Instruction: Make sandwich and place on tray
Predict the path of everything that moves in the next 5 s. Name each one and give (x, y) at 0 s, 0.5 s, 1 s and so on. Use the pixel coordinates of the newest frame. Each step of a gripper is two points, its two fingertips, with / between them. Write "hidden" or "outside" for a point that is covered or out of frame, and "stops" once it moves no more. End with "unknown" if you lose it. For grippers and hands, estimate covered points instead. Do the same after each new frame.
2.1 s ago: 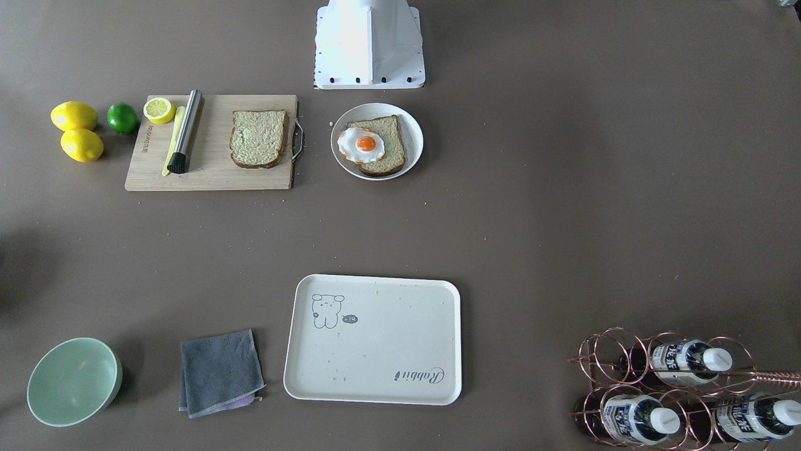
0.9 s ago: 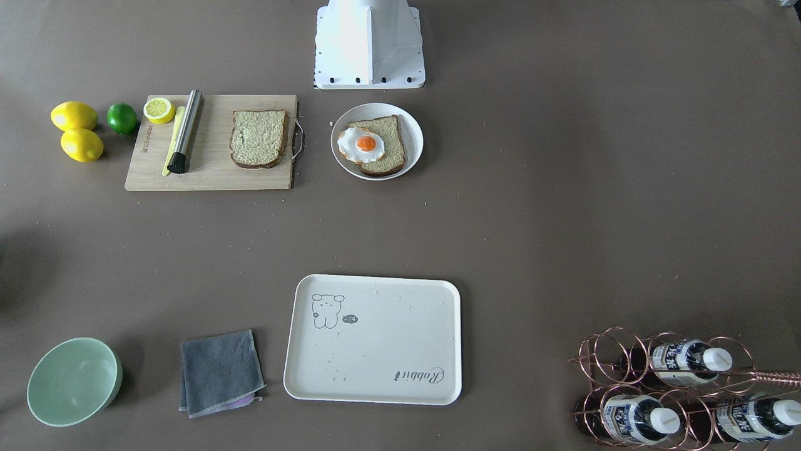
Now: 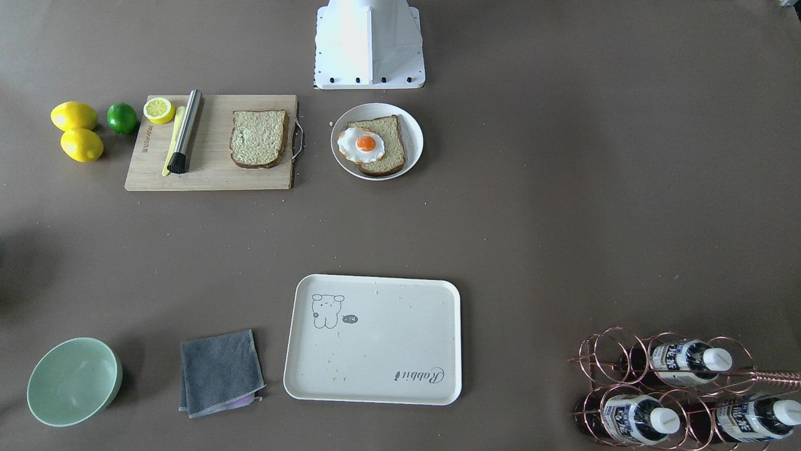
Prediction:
robot's left gripper: outside outside outside outside outside outside outside outside (769, 187)/(725, 183) (668, 193)/(629, 190) (607, 175)/(570, 172)
robot's right gripper: outside outside outside outside outside outside outside outside outside (59, 183)/(12, 195) (175, 165)/(136, 178)

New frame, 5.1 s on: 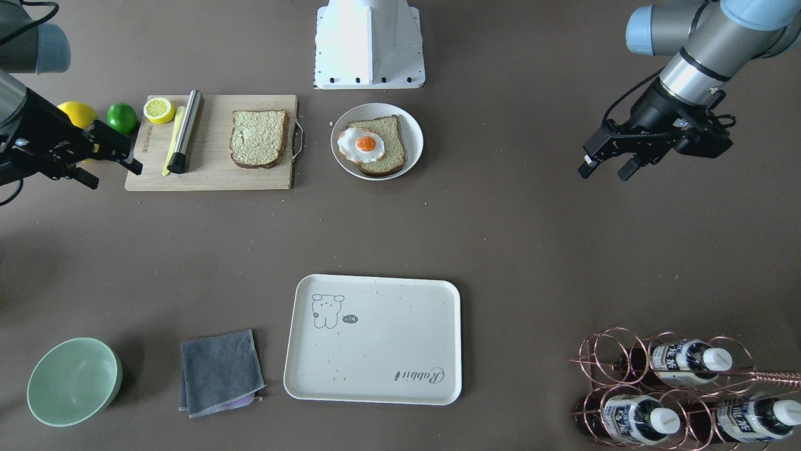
plain bread slice: (258, 138) (258, 138) (258, 138) (258, 138) (262, 138) (267, 138) (303, 131) (339, 124) (363, 125) (373, 129) (374, 130)
robot's left gripper: (596, 173)/(559, 170) (586, 171)/(548, 168) (585, 171)/(548, 168) (586, 170)/(549, 168) (587, 171)/(550, 169) (588, 172)/(550, 170) (586, 173)/(549, 170) (580, 174)/(543, 171) (577, 173)/(540, 171) stops
robot's right gripper: (194, 160)/(155, 173) (243, 142)/(206, 153) (260, 134)/(223, 145) (257, 135)/(223, 145) (245, 145)/(236, 147) (246, 142)/(243, 143) (268, 125)/(266, 126) (321, 124)/(319, 125) (348, 123)/(346, 124) (355, 131)/(353, 132) (356, 133)/(352, 135)

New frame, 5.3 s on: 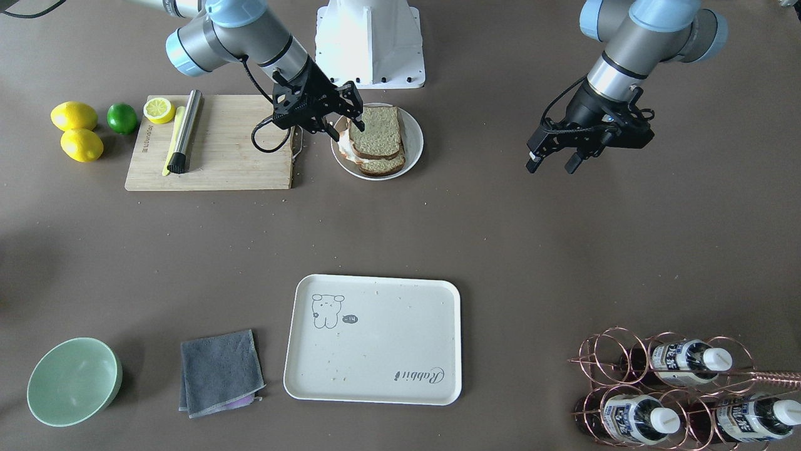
plain bread slice: (374, 132) (374, 132) (374, 132) (374, 132) (374, 132) (374, 132) (371, 135) (362, 145) (366, 203) (371, 264) (376, 326)
round white plate: (377, 142) (377, 142) (377, 142) (377, 142) (377, 142) (377, 142) (374, 142) (366, 144) (369, 202) (373, 263) (377, 324)
fried egg: (362, 145) (362, 145) (362, 145) (362, 145) (362, 145) (362, 145) (358, 148) (348, 156) (353, 219) (358, 286) (363, 352)
bread slice with egg topping: (377, 145) (377, 145) (377, 145) (377, 145) (377, 145) (377, 145) (373, 147) (365, 153) (368, 211) (372, 272) (377, 333)
robot's left gripper: (567, 172)/(530, 171) (514, 161)/(479, 159) (465, 137)/(432, 134) (437, 137)/(412, 135) (428, 144)/(418, 143) (423, 144)/(415, 143) (415, 141)/(414, 141) (413, 144)/(412, 144) (435, 195)/(434, 195) (422, 267)/(421, 268) (421, 298)/(420, 299)
robot's right gripper: (363, 129)/(337, 140) (331, 146)/(294, 159) (291, 166)/(253, 179) (284, 174)/(245, 186) (282, 181)/(244, 191) (281, 183)/(243, 193) (281, 184)/(243, 193) (279, 185)/(240, 195) (275, 186)/(236, 195) (270, 190)/(231, 199) (266, 195)/(226, 205)

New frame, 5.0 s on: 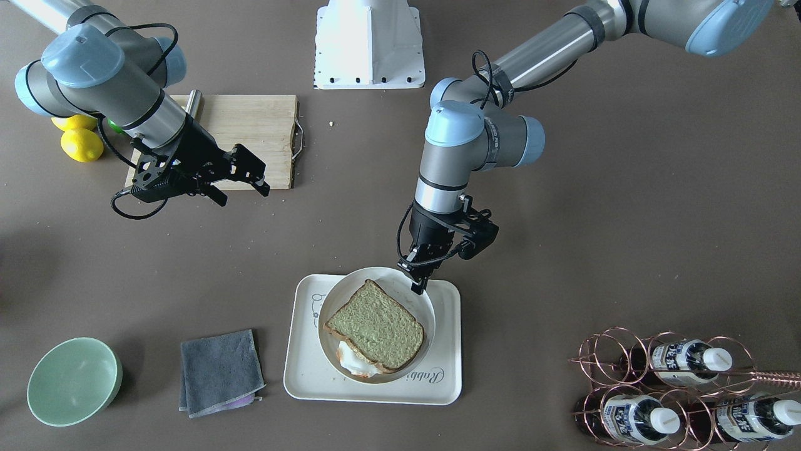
plain bread slice: (376, 326) (384, 334) (392, 342) stops
round white plate: (377, 324) (385, 332) (394, 340) stops
fried egg: (363, 352) (372, 360) (381, 368) stops
bread slice with egg topping: (377, 333) (385, 340) (393, 347) stops
robot's left gripper: (421, 298)/(420, 299) (431, 307)/(429, 308) (453, 310)/(434, 326) (487, 280)/(456, 303) (565, 227)/(526, 243) (698, 201)/(648, 214) outside/(794, 183) outside outside outside outside
robot's right gripper: (266, 195)/(226, 205) (262, 202)/(222, 211) (264, 205)/(224, 214) (238, 212)/(197, 220) (151, 236)/(102, 243) (13, 246)/outside outside outside outside outside outside

